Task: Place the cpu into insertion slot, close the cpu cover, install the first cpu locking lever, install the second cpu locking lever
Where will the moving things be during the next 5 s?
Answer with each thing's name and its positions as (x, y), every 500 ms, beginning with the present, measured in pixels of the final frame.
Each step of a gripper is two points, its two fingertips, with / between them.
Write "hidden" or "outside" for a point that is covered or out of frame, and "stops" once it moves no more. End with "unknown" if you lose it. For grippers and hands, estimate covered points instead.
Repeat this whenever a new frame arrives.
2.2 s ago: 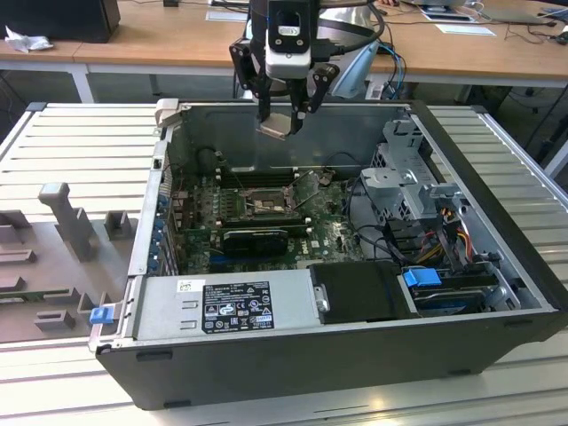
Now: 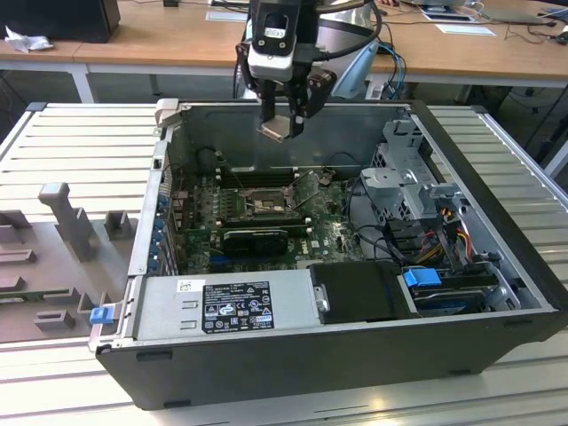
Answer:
silver CPU chip: (278, 128) (278, 128) (278, 128) (278, 128) (279, 129) (279, 129) (279, 130) (280, 131) (281, 134) (281, 136) (282, 139)
gripper: (294, 135)/(270, 122) (294, 135)/(271, 122) (294, 136)/(272, 122) (294, 136)/(272, 122) (294, 137)/(272, 123) (294, 137)/(273, 123) (294, 138)/(273, 123) (294, 139)/(274, 124) (293, 141)/(276, 125) (292, 144)/(278, 127) (291, 148)/(280, 131)

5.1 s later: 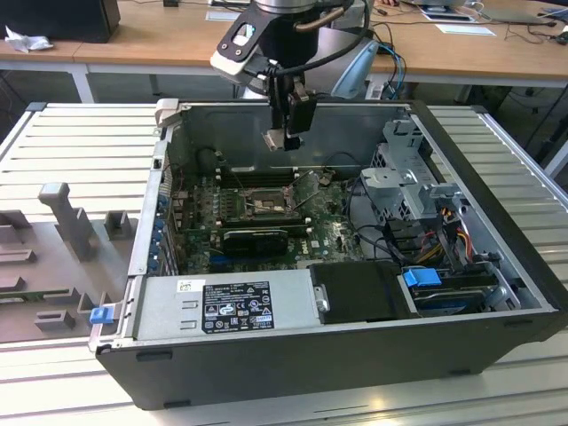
silver CPU chip: (282, 139) (282, 144) (280, 150) (277, 155) (274, 161) (272, 167) (272, 171) (270, 174) (269, 177) (267, 181) (267, 186)
gripper: (291, 149)/(280, 131) (289, 154)/(282, 136) (287, 162)/(282, 143) (281, 167)/(276, 148) (278, 173)/(273, 154) (277, 178)/(272, 159) (275, 183)/(271, 165) (273, 186)/(269, 168) (273, 187)/(269, 169) (271, 194)/(267, 176) (270, 199)/(267, 181)

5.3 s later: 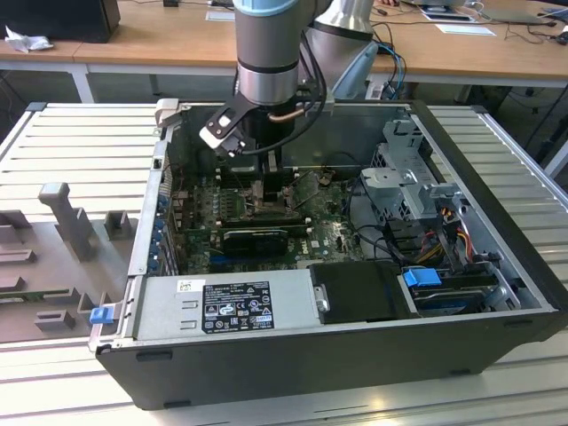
silver CPU chip: (267, 189) (268, 192) (268, 195) (268, 197) stops
gripper: (270, 201)/(267, 183) (271, 203)/(268, 185) (271, 206)/(268, 189) (271, 209)/(269, 191) stops

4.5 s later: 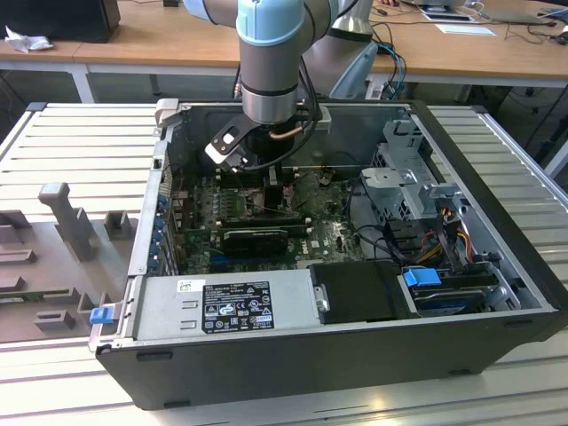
gripper: (271, 213)/(268, 193) (271, 213)/(269, 193) (272, 213)/(269, 193) (272, 210)/(269, 190) (271, 207)/(270, 198) (271, 202)/(271, 202) (271, 200)/(271, 200) (271, 199)/(271, 199) (273, 191)/(273, 191) (274, 180)/(274, 180) (292, 179)/(292, 179)

